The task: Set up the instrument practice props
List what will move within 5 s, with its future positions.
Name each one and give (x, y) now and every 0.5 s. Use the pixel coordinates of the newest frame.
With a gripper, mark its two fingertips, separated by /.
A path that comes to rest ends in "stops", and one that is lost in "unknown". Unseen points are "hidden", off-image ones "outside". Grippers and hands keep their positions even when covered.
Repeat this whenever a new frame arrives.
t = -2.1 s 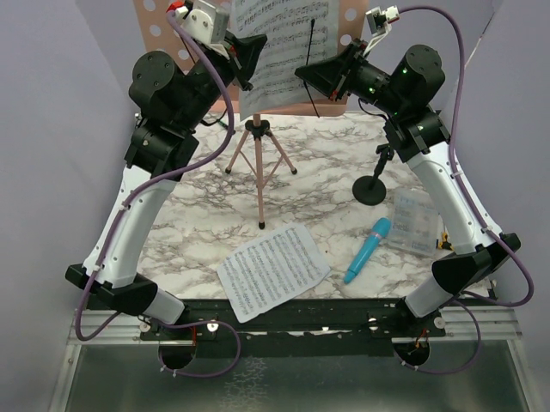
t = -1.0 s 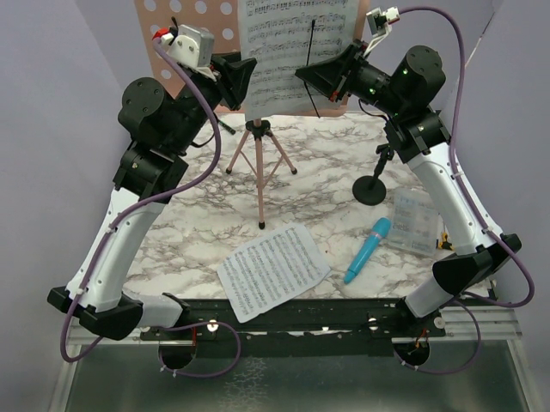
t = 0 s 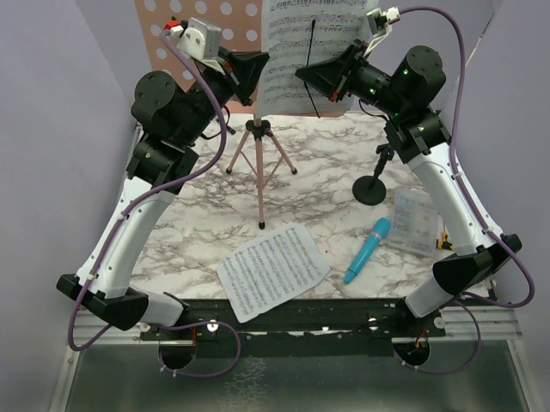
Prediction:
sheet music page: (313, 50) (314, 53) (305, 56) (296, 57) (293, 58) (297, 57) (306, 56) (309, 54) (305, 55) stops
robot's left gripper: (266, 52)/(266, 52) (266, 54)/(266, 54) (248, 51)/(272, 61) (243, 50)/(270, 62) (242, 50)/(265, 58) (251, 41)/(263, 46) (269, 33)/(270, 33) (275, 19)/(275, 20) (266, 12)/(291, 28) (268, 21)/(279, 28) (276, 13)/(276, 13)

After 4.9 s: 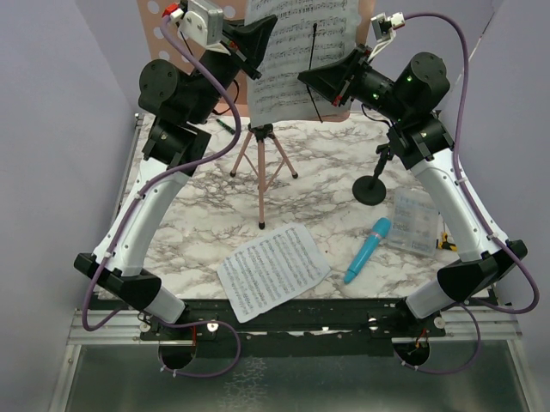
sheet music page: (302, 55) (311, 54) stops
robot's left gripper: (273, 14)/(273, 14) (285, 13)/(285, 13) (277, 3)/(296, 16) (260, 11)/(295, 34) (222, 47)/(262, 66) (245, 83)/(268, 91) (266, 95)/(272, 97) (267, 92)/(267, 92) (263, 81)/(263, 81) (249, 77)/(271, 84) (222, 99)/(256, 115)
robot's right gripper: (299, 75)/(299, 75) (299, 76)/(299, 76) (297, 77)/(300, 75) (300, 81)/(311, 73) (317, 97)/(331, 86) (330, 106)/(347, 96) (330, 107)/(347, 98) (330, 108)/(347, 98) (330, 108)/(347, 98) (331, 107)/(349, 98) (332, 115)/(351, 106)

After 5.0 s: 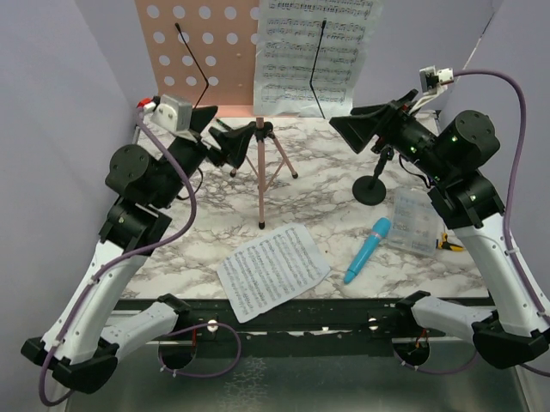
sheet music page: (272, 272) (272, 272) (272, 272) (272, 272) (277, 276) (283, 282) (284, 285) (283, 270) (285, 237) (284, 225) (283, 217)
robot's left gripper: (219, 107)/(254, 123) (223, 198)/(250, 203) (232, 234)/(257, 232) (235, 241)/(261, 242) (243, 239)/(265, 240) (258, 251)/(274, 251) (265, 260)/(273, 260) (269, 247)/(269, 247) (258, 217)/(258, 217) (248, 207)/(248, 207) (249, 202)/(249, 202)
robot's right gripper: (332, 118)/(351, 109) (336, 174)/(354, 166) (322, 229)/(340, 230) (318, 233)/(334, 235) (315, 254)/(330, 258) (310, 263)/(322, 270) (309, 264)/(321, 272) (311, 243)/(325, 246) (324, 227)/(337, 226) (316, 224)/(324, 221) (291, 224)/(296, 221)

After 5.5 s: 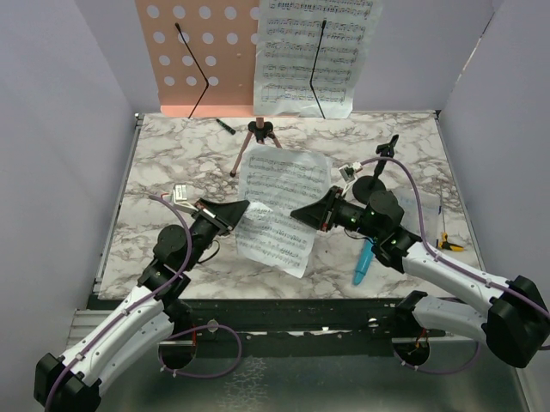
sheet music page: (282, 209) (286, 207) (291, 206) (295, 200) (297, 172) (294, 146) (294, 126) (292, 114) (291, 102) (289, 83) (283, 63)
robot's left gripper: (248, 201)/(248, 201) (242, 204)/(253, 197) (232, 192)/(255, 189) (216, 170)/(249, 178) (197, 140)/(235, 147) (192, 107)/(234, 112) (197, 92)/(233, 94) (190, 85)/(225, 84) (188, 85)/(214, 82) (198, 73)/(217, 71) (197, 70)/(211, 67)
robot's right gripper: (291, 212)/(292, 212) (294, 208)/(294, 208) (303, 209)/(303, 209) (308, 209)/(308, 209) (314, 181)/(314, 181) (309, 156)/(309, 156) (310, 137)/(310, 137) (308, 128)/(308, 128) (309, 124)/(309, 124) (305, 97)/(305, 97) (296, 71)/(296, 71)

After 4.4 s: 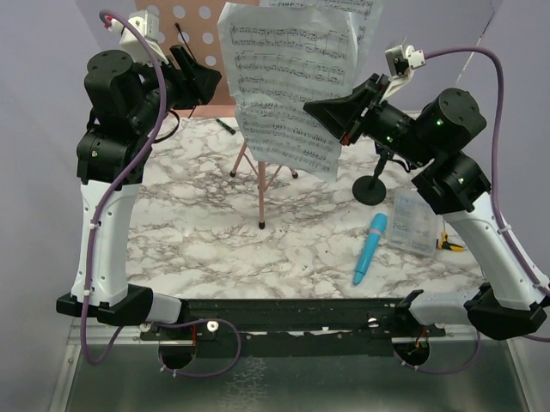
sheet music page: (290, 88) (284, 65) (277, 52) (267, 45) (259, 41) (254, 41) (248, 41) (239, 42) (229, 44) (223, 45) (222, 47)
robot's left gripper: (199, 75)/(218, 72) (197, 71)/(212, 68) (201, 69)/(211, 67) (204, 65)/(209, 64) (207, 66)/(208, 66) (204, 67)/(204, 67) (204, 67)/(204, 67) (204, 67)/(204, 67) (205, 68)/(205, 68) (202, 63)/(204, 63) (196, 66)/(205, 67)
robot's right gripper: (305, 103)/(306, 103) (298, 74)/(299, 74) (289, 60)/(289, 60) (274, 49)/(275, 49) (274, 46)/(275, 45) (270, 44)/(271, 44) (265, 41)/(265, 41) (254, 42)/(254, 42) (245, 40)/(245, 39) (240, 44)/(240, 44) (241, 54)/(248, 49)

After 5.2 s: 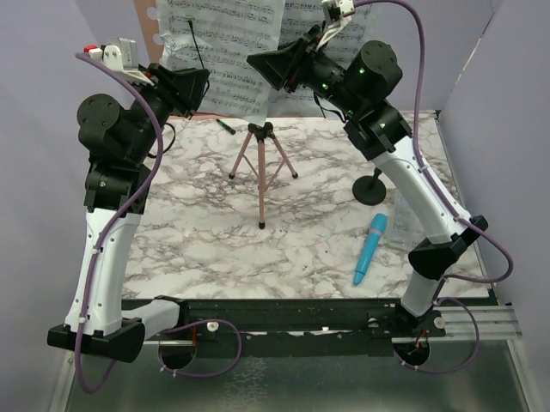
sheet music page: (221, 48) (219, 51) (215, 49) (204, 49) (198, 49) stops
robot's left gripper: (195, 68)/(205, 68) (201, 70)/(208, 70) (208, 71)/(208, 71) (210, 72)/(210, 72) (212, 73)/(212, 73) (203, 72)/(219, 73) (193, 73)/(223, 76) (187, 87)/(218, 93) (189, 133)/(218, 139) (194, 180)/(221, 180) (197, 195)/(223, 192)
robot's right gripper: (247, 57)/(254, 53) (253, 57)/(254, 56) (252, 50)/(252, 50) (243, 46)/(243, 46) (235, 47)/(235, 47) (232, 53)/(234, 51) (233, 58)/(243, 49) (252, 70)/(266, 55) (279, 124)/(297, 103) (297, 185)/(316, 168) (298, 212)/(320, 204)

